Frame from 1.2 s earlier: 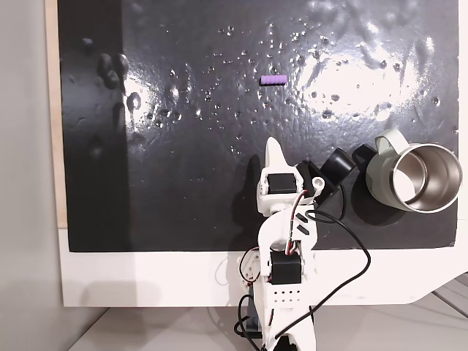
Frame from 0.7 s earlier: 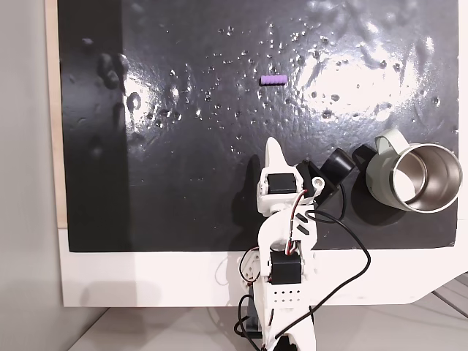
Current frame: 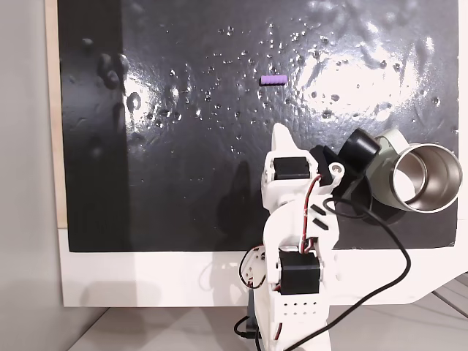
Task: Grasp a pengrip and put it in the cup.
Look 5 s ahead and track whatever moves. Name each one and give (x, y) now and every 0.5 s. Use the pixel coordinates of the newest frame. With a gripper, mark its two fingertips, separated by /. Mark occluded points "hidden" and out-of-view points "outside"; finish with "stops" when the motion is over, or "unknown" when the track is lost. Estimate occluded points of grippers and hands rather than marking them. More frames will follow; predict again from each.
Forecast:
purple pen grip: (273, 80) (273, 80) (273, 80) hidden hidden hidden (296, 61) (347, 114) (411, 179) (441, 195) hidden
gripper: (282, 123)/(282, 123) (290, 91)/(294, 63) (291, 85)/(294, 53) (288, 84)/(288, 55) (280, 87)/(277, 62) (281, 86)/(280, 85) (296, 54)/(295, 52) (372, 105)/(373, 103) (428, 198)/(430, 197) (467, 201)/outside (467, 199)/outside

